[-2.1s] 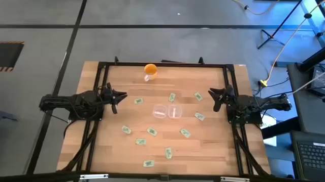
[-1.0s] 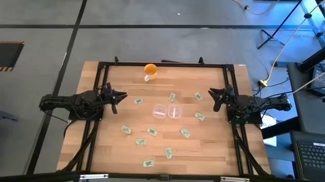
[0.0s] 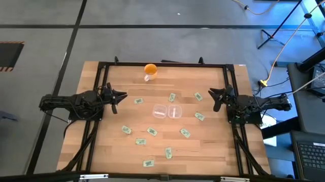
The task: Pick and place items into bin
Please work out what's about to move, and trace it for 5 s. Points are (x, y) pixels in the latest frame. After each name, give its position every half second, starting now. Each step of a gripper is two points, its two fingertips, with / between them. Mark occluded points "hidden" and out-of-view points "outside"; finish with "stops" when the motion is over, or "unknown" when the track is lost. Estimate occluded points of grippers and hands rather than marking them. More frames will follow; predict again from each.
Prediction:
robot's right gripper: (208, 91)/(210, 89) (208, 91)/(210, 89) (208, 91)/(210, 89) (208, 91)/(210, 89) (208, 91)/(210, 89) (208, 91)/(210, 89) (208, 91)/(210, 89) (208, 91)/(210, 89) (204, 100)/(205, 97) (200, 111)/(201, 108) (197, 112)/(198, 110)

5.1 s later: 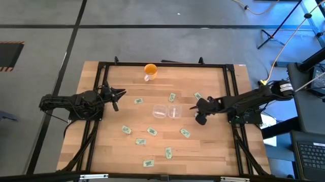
green paper packet: (200, 116) (199, 116) (199, 116) (199, 115) (195, 112) (191, 109) (177, 108) (174, 113) stops
robot's right gripper: (197, 113)/(198, 110) (197, 114)/(198, 111) (198, 113)/(199, 110) (198, 111)/(198, 111) (196, 110)/(196, 110) (186, 105)/(186, 105) (173, 106)/(173, 106) (172, 109)/(172, 109) (175, 109)/(176, 107) (194, 97)/(196, 95) (202, 96)/(204, 95)

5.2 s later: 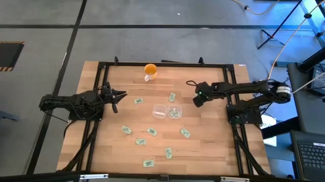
green paper packet: (198, 96) (198, 96) (198, 96) (199, 97) (197, 95) (182, 105) (175, 112) stops
robot's right gripper: (201, 98)/(203, 96) (200, 99)/(202, 98) (201, 100)/(203, 99) (203, 100)/(203, 100) (201, 97)/(201, 97) (183, 107)/(183, 107) (179, 113)/(179, 113) (179, 113)/(179, 113) (179, 113)/(179, 112) (178, 110)/(178, 106) (181, 97)/(181, 92)

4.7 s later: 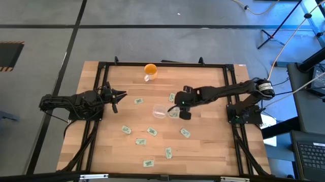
green paper packet: (172, 97) (172, 97) (172, 97) (172, 97) (173, 97) (176, 94) (177, 97) (175, 108) (174, 110) stops
robot's right gripper: (179, 106)/(180, 101) (177, 92)/(178, 88) (175, 95)/(176, 91) (174, 98)/(175, 94) (175, 97)/(175, 96) (179, 94)/(179, 93) (181, 94)/(181, 94) (178, 108)/(178, 108) (178, 111)/(178, 110) (177, 111)/(178, 110) (182, 111)/(183, 108)

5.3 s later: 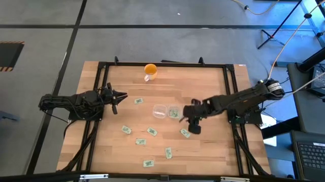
green paper packet: (185, 133) hidden hidden hidden hidden hidden hidden hidden hidden (174, 113) (174, 113)
robot's right gripper: (187, 121)/(187, 117) (182, 134)/(181, 130) (182, 134)/(181, 130) (182, 132)/(182, 131) (182, 131)/(182, 131) (182, 128)/(182, 128) (172, 109)/(172, 109) (171, 109)/(171, 109) (172, 111)/(172, 110) (172, 111)/(173, 108) (172, 134)/(171, 130)

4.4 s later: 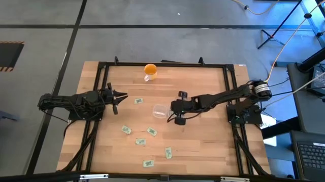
green paper packet: (169, 153) (169, 153) (169, 153) (169, 153) (168, 152) (168, 150) (171, 144) (175, 118) (174, 110) stops
robot's right gripper: (172, 110)/(173, 107) (173, 130)/(172, 126) (172, 148)/(170, 144) (170, 150)/(168, 146) (170, 152)/(169, 148) (169, 150)/(169, 149) (172, 142)/(172, 142) (178, 112)/(178, 112) (178, 109)/(178, 109) (178, 111)/(178, 109) (179, 108)/(180, 103)

